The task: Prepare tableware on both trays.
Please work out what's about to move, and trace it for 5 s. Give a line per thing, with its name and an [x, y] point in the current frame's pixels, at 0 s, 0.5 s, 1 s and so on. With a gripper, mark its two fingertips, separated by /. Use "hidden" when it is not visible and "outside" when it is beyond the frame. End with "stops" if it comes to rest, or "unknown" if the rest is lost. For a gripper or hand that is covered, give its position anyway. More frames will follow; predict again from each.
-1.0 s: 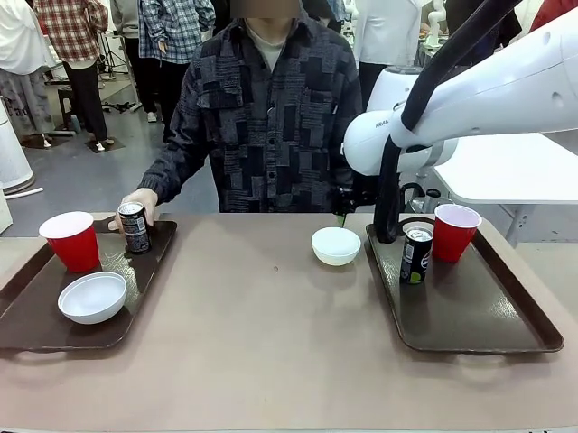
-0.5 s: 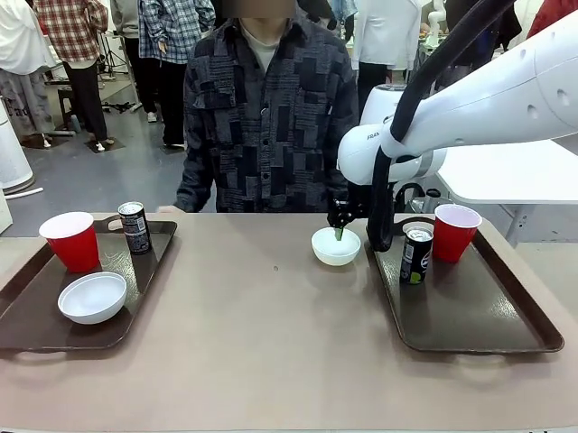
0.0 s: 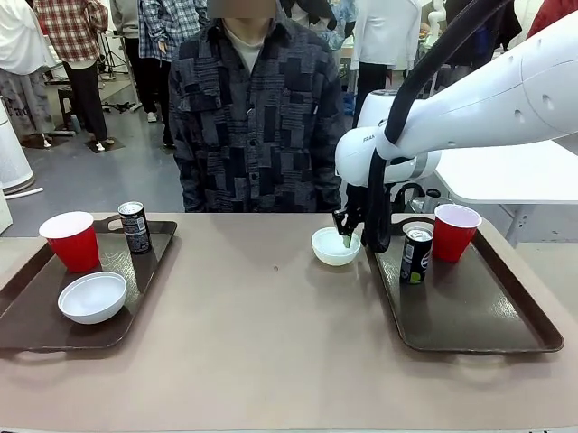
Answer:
white bowl: [336, 246] [333, 246] [342, 233] [377, 244] [428, 271] [434, 282] [437, 296] [437, 308] stops
robot's right gripper: [361, 245]/[349, 246] [356, 245]/[353, 245] [361, 228]/[360, 228] [404, 242]/[402, 242] [461, 257]/[460, 257] [456, 263]/[454, 264] [460, 288]/[459, 288] [460, 299]/[455, 301] [468, 288]/[446, 297] [486, 256]/[449, 270] [494, 243]/[451, 254]

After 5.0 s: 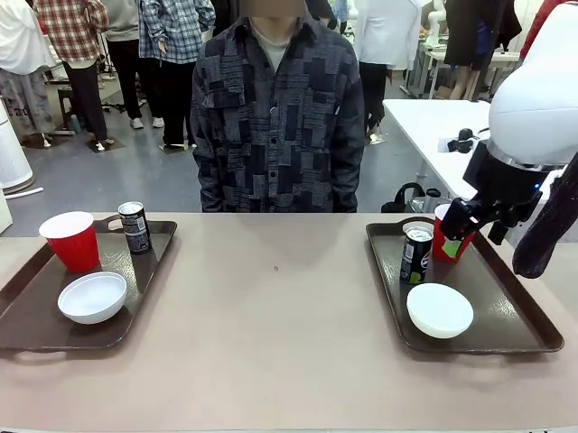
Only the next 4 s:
robot's right gripper: [494, 243]/[451, 254] [492, 248]/[450, 259] [496, 247]/[455, 256] outside/[565, 226] outside outside outside stops

